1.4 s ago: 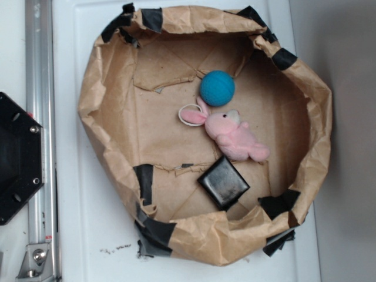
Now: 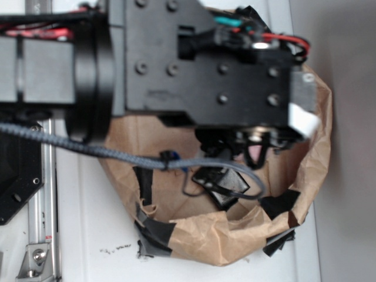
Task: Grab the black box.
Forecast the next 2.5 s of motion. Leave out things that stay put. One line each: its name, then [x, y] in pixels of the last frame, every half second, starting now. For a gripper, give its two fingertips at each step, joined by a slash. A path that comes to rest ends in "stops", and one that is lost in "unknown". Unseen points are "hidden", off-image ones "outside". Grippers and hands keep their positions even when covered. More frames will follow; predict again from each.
pink plush bunny: [230, 133] [230, 133] hidden hidden hidden [197, 116]
robot gripper: [219, 89]/[213, 144] [200, 128]/[185, 183] [220, 148]/[208, 199] [233, 157]/[224, 195] [216, 135]/[206, 171] [198, 112]/[188, 150]

